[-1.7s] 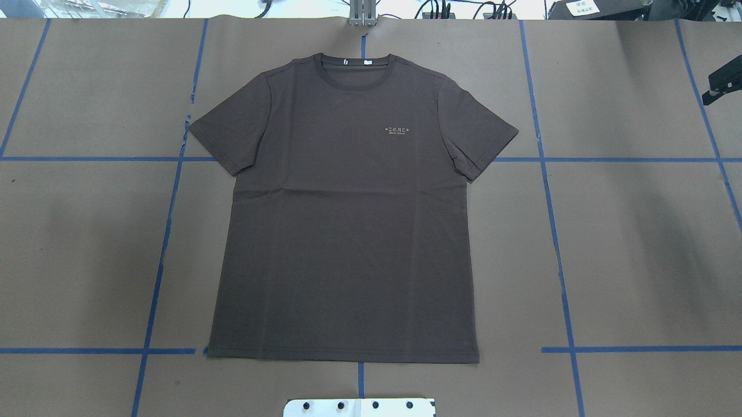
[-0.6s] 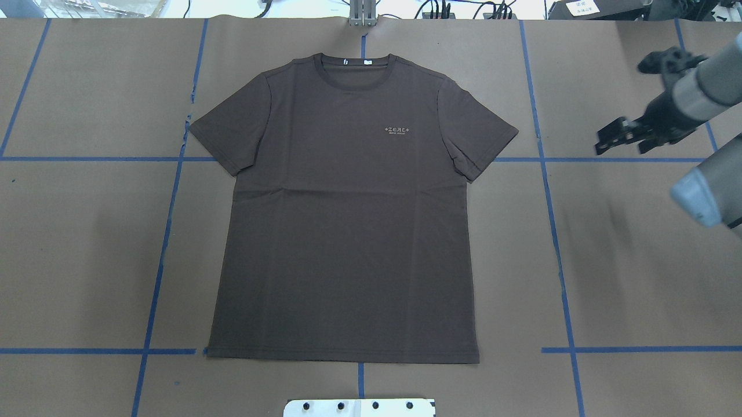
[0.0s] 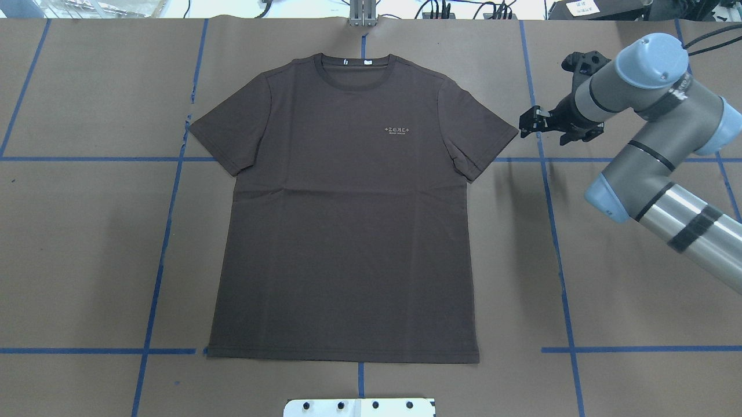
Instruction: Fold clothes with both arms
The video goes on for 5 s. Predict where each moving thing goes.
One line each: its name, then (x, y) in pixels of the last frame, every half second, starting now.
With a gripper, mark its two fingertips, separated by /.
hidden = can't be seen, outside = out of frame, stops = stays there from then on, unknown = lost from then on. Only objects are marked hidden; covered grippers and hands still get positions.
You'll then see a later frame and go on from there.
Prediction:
robot's left gripper: outside outside outside outside outside outside outside outside outside (79, 124)/(118, 122) (151, 129)/(187, 126)
robot's right gripper: (523, 135)/(559, 141) (513, 117)/(548, 123) (510, 125)/(542, 131) (504, 130)/(531, 135) (513, 133)/(516, 133) (502, 125)/(502, 125) (462, 117)/(462, 117) (423, 112)/(424, 112) (402, 109)/(416, 114) (417, 94)/(454, 110) (471, 91)/(508, 106)

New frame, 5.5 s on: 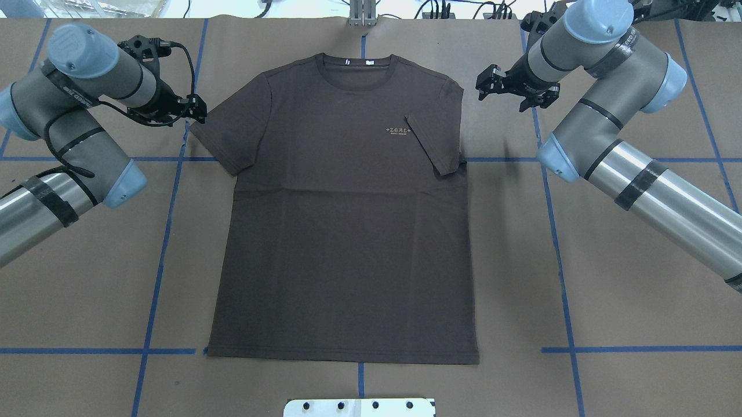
robot's left gripper: (173, 124)/(203, 122) (181, 132)/(207, 130) (187, 133)/(207, 132) (190, 133)/(207, 132) (205, 129)/(206, 129) (225, 116)/(226, 116) (268, 123)/(269, 123) (279, 121)/(297, 117) (272, 137)/(301, 131) (257, 152)/(286, 147) (256, 152)/(286, 147)
robot's right gripper: (481, 98)/(518, 108) (479, 97)/(516, 108) (479, 97)/(516, 108) (479, 98)/(517, 108) (480, 98)/(517, 109) (481, 99)/(518, 109) (481, 100)/(519, 110) (473, 102)/(510, 113) (428, 155)/(465, 172) (425, 247)/(465, 271) (448, 302)/(486, 331)

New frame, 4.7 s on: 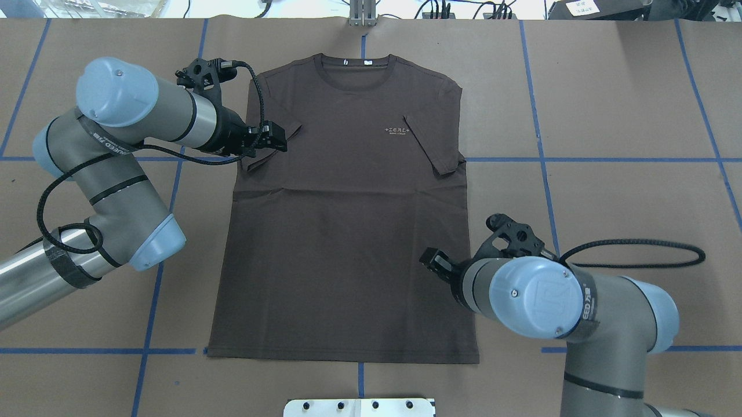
robot's left gripper: (257, 153)/(286, 147) (256, 151)/(285, 146) (255, 150)/(284, 144) (251, 149)/(281, 144) (250, 148)/(280, 142) (249, 149)/(279, 144) (226, 195)/(255, 185) (208, 301)/(236, 289) (209, 357)/(238, 345) (206, 361)/(234, 350) (210, 360)/(232, 352)
robot's right gripper: (434, 268)/(473, 297) (454, 320)/(488, 348) (455, 344)/(487, 369) (456, 344)/(487, 368) (457, 344)/(485, 366) (469, 352)/(470, 352) (468, 341)/(469, 342) (469, 336)/(470, 337) stops

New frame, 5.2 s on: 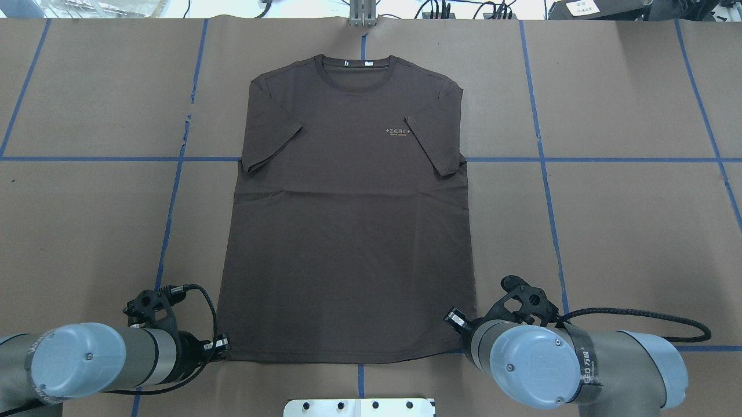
dark brown T-shirt: (350, 218) (352, 225) (353, 221) (352, 208) (350, 184) (348, 167) stops
robot's left gripper: (219, 357)/(227, 354) (232, 361)/(233, 361) (238, 397)/(239, 396) (259, 300)/(260, 300) (243, 182)/(244, 181) (233, 141)/(234, 140) (233, 127)/(233, 126) (237, 119)/(243, 116) stops
robot's right gripper: (468, 334)/(469, 335) (471, 334)/(472, 335) (491, 348)/(492, 349) (467, 268)/(469, 269) (463, 173)/(464, 173) (452, 114)/(453, 115) (448, 111)/(449, 112) (438, 106)/(453, 115) (425, 98)/(455, 119) (440, 165)/(471, 193) (449, 205)/(474, 230)

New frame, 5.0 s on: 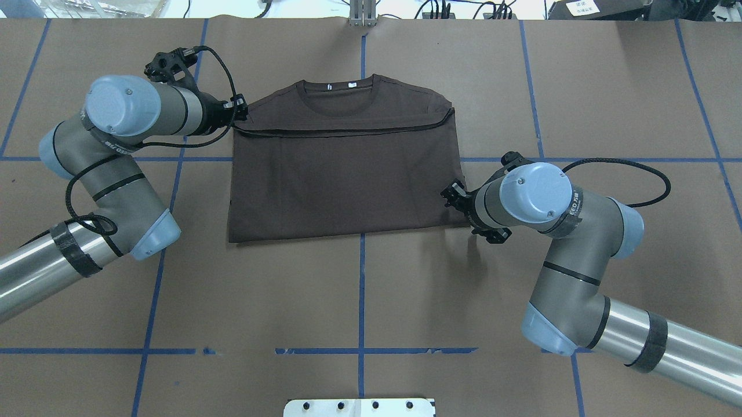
dark brown T-shirt: (347, 162) (347, 162) (347, 163) (372, 205) (411, 281) (416, 292) stops
robot's left gripper: (234, 121)/(245, 116) (233, 124)/(244, 118) (232, 126)/(243, 121) (238, 123)/(249, 118) (275, 147)/(286, 140) (302, 215)/(313, 206) (282, 290)/(297, 279) (281, 303)/(296, 292) (277, 295)/(291, 285) (275, 284)/(283, 278) (270, 268)/(270, 267)
robot's right gripper: (449, 203)/(474, 229) (454, 212)/(471, 228) (465, 221)/(465, 221) (479, 264)/(479, 264) (492, 406)/(494, 407) (485, 353)/(511, 372) (496, 269)/(533, 299) (491, 258)/(528, 286) stops

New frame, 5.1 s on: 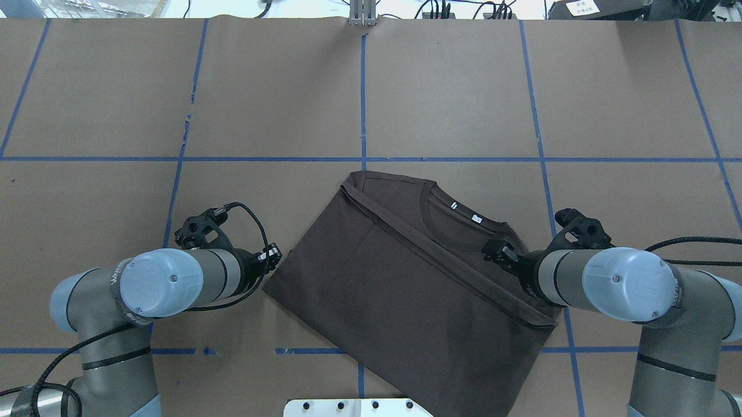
dark brown T-shirt: (416, 292) (416, 292) (416, 292) (415, 291) (409, 289) (403, 287) (384, 269) (351, 221) (335, 196) stops
robot's left gripper: (270, 267)/(271, 267) (269, 288)/(286, 277) (270, 297)/(286, 286) (266, 299)/(282, 289) (276, 294)/(277, 293) (272, 282)/(273, 281) (247, 219)/(248, 219) (266, 119)/(266, 119) (264, 85)/(276, 80) (247, 134)/(263, 126) (236, 143)/(251, 135)
robot's right gripper: (489, 257)/(525, 285) (487, 256)/(524, 284) (487, 256)/(523, 284) (486, 257)/(522, 285) (484, 256)/(520, 285) (483, 256)/(519, 284) (484, 256)/(520, 284) (484, 254)/(520, 282) (461, 246)/(497, 274) (393, 235)/(433, 257) (363, 258)/(408, 259)

